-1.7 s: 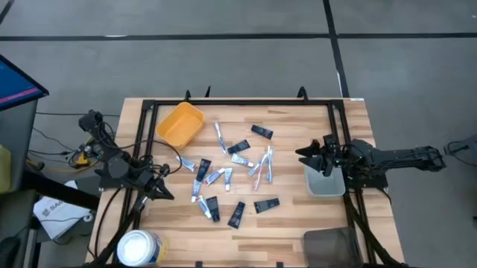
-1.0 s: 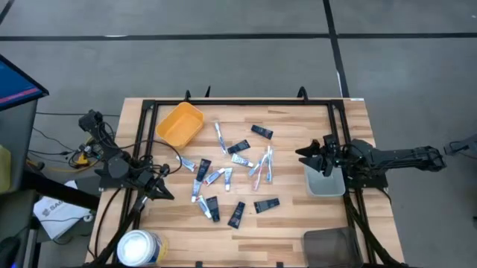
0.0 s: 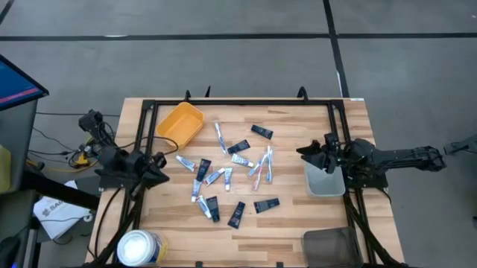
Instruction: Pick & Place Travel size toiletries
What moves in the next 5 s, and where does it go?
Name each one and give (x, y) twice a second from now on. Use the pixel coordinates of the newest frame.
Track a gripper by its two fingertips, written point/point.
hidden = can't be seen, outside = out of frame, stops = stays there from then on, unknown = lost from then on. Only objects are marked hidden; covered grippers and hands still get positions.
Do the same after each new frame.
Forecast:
dark toiletry tube: (262, 132) (262, 132) (262, 132) (262, 132) (262, 132) (262, 132) (262, 132) (263, 131) (270, 123) (290, 152) hidden
robot's left gripper: (169, 178)/(169, 179) (170, 169)/(170, 169) stops
robot's right gripper: (301, 156)/(296, 150) (301, 149)/(296, 146) (308, 137)/(303, 133) (277, 128)/(284, 119) (259, 122)/(264, 110) (256, 130)/(260, 119) (254, 132)/(258, 122) (255, 131)/(257, 127) (261, 123)/(263, 119) (277, 144)/(280, 140) (306, 204)/(311, 199)

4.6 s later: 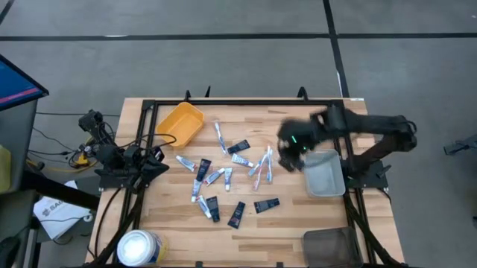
dark toiletry tube: (294, 159) hidden hidden hidden hidden (320, 250) stops
robot's right gripper: (283, 157)/(286, 152) (310, 213)/(315, 209) (319, 253)/(323, 247) (317, 252)/(322, 244) (307, 238)/(311, 224) (277, 209)/(277, 195) (276, 209)/(274, 196) (274, 206)/(271, 193) (278, 207)/(275, 195) (276, 204)/(275, 197) (275, 203)/(274, 196)

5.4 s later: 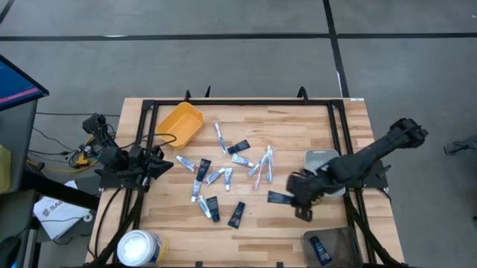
dark toiletry tube: (281, 199) (318, 239) hidden (338, 252) stops
robot's right gripper: (292, 206)/(294, 200) (331, 250)/(334, 243) (352, 257)/(355, 249) (341, 255)/(344, 244) (280, 209)/(281, 197) (248, 203)/(240, 192) (246, 208)/(236, 199) (243, 209)/(233, 201) (244, 210)/(234, 202) (239, 209)/(233, 203) (239, 210)/(228, 203)

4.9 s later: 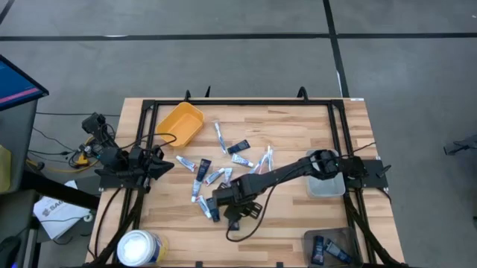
dark toiletry tube: (235, 217) (235, 217) (235, 218) (236, 218) (236, 212) (251, 207) (294, 219) (328, 232) hidden hidden (337, 240)
robot's right gripper: (240, 209)/(230, 203) (240, 213)/(228, 207) (245, 214)/(233, 208) (244, 213)/(237, 208) (244, 211)/(239, 206) (259, 203)/(256, 197) (314, 227)/(314, 220) (349, 248)/(350, 240) (351, 253)/(351, 240) (304, 205)/(307, 191) (257, 163)/(258, 151)

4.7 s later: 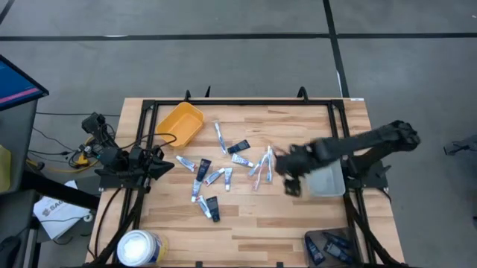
dark toiletry tube: (238, 147) (238, 147) (238, 147) (238, 147) (238, 147) (250, 149) (280, 156) (311, 162) (326, 169) (334, 175) (329, 174)
robot's right gripper: (283, 182)/(285, 169) (241, 158)/(239, 146) (231, 157)/(227, 146) (231, 156)/(228, 146) (232, 152)/(231, 147) (230, 142)/(229, 136) (255, 130)/(256, 124) (298, 157)/(300, 152) (322, 169)/(327, 165) (326, 164)/(332, 162) (322, 164)/(328, 162)

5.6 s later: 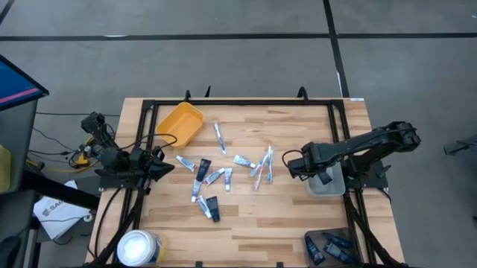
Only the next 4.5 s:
robot's left gripper: (174, 167)/(174, 168) (174, 167)/(174, 168) (174, 167)/(174, 168) (174, 167)/(174, 168) (174, 167)/(174, 168) (174, 167)/(174, 167) (169, 153)/(169, 153) (156, 130)/(156, 131) (186, 144)/(191, 153) (199, 171)/(203, 175)
robot's right gripper: (315, 167)/(324, 162) (297, 159)/(306, 154) (246, 163)/(250, 156) (226, 175)/(232, 164) (213, 195)/(217, 182) (209, 205)/(211, 189) (246, 177)/(247, 157) (288, 176)/(288, 152) (315, 155)/(320, 135) (317, 159)/(323, 139)

